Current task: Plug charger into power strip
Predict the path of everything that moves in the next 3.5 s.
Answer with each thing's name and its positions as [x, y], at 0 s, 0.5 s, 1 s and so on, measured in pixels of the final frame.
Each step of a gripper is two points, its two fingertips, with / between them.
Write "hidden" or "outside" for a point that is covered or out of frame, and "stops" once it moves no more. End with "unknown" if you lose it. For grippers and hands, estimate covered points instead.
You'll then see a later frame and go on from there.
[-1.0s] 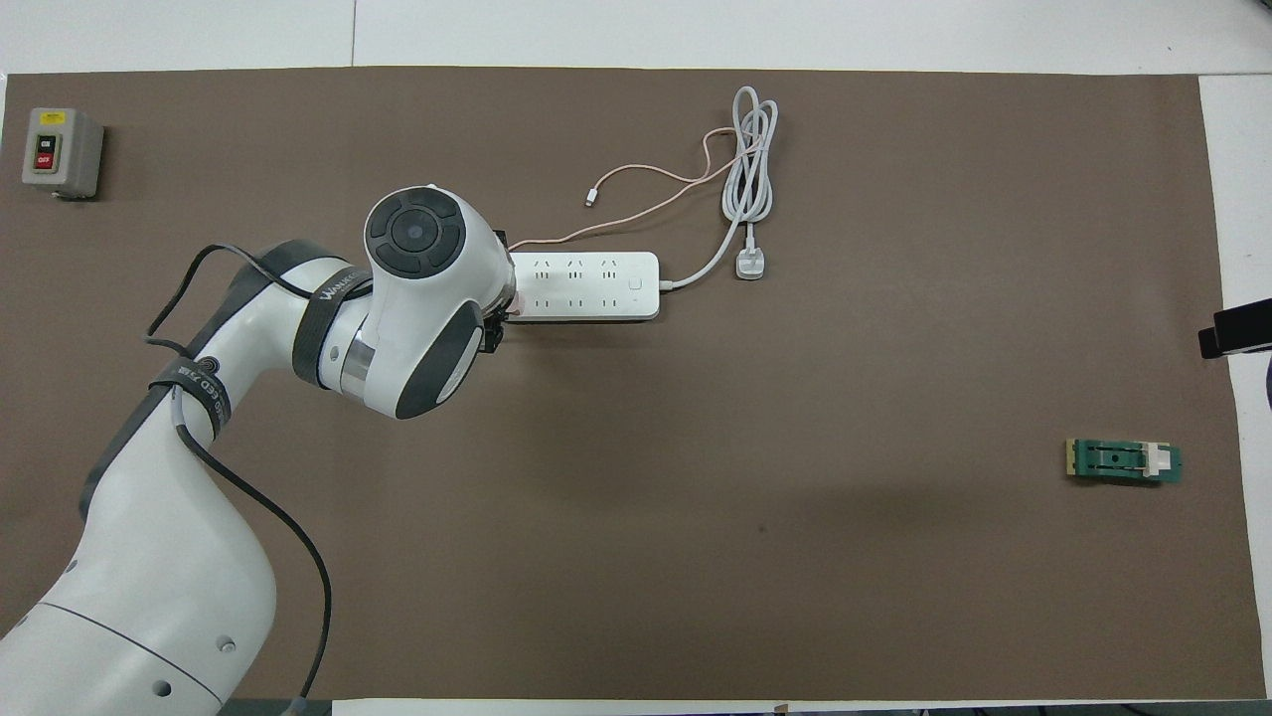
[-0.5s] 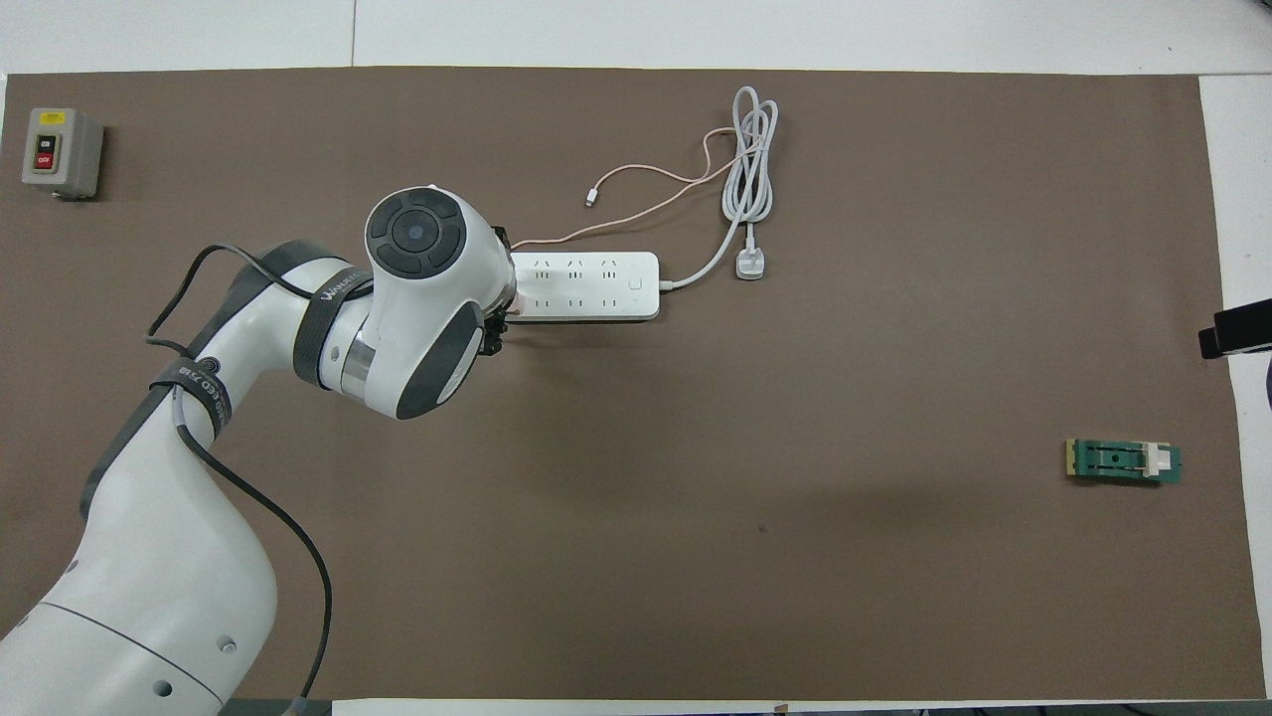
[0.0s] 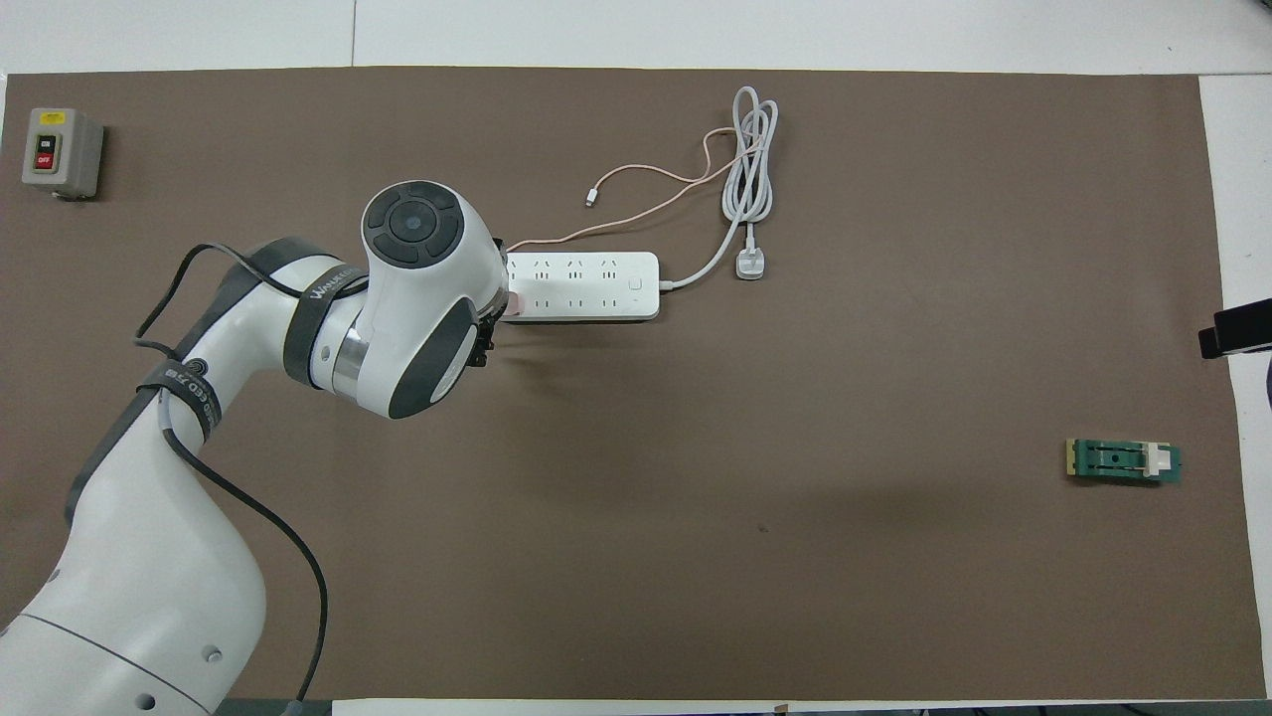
left gripper: [501, 263]/[491, 346] [449, 249]/[429, 333] [403, 237]/[375, 322] [239, 293]/[154, 357] [126, 326]/[17, 365] [145, 335]/[28, 361] [163, 333]/[44, 348] [165, 313]/[46, 326]

